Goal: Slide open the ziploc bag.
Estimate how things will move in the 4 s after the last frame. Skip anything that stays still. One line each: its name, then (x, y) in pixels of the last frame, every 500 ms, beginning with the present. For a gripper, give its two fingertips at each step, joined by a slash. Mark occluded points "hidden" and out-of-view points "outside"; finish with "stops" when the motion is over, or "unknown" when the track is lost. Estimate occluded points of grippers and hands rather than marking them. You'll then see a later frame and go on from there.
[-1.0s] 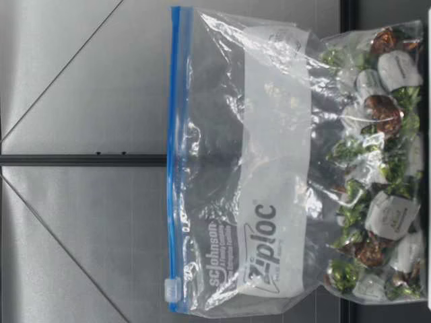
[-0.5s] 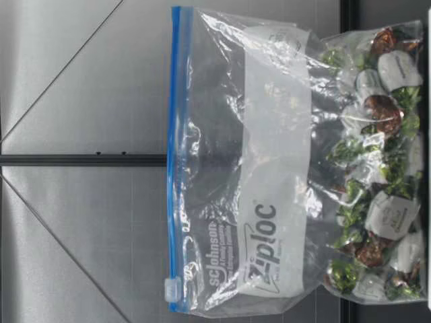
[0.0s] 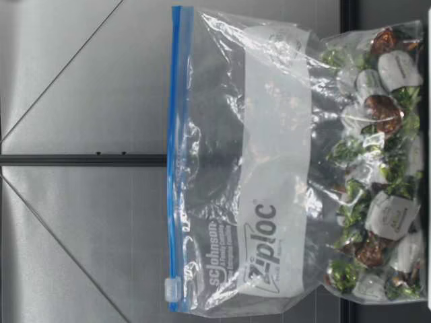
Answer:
robot's left gripper: outside outside (218, 308)/(198, 318) (190, 310)/(190, 310) (191, 311)/(191, 311) (189, 311)/(189, 311) (189, 313)/(189, 313) (191, 316)/(191, 316) (193, 316)/(193, 316)
robot's right gripper: outside (0, 233)/(48, 220) (86, 275)/(122, 254) (148, 291)/(174, 268) (155, 295)/(170, 282) (170, 265)/(171, 265) (180, 176)/(181, 177) (189, 66)/(189, 68) outside/(182, 1)

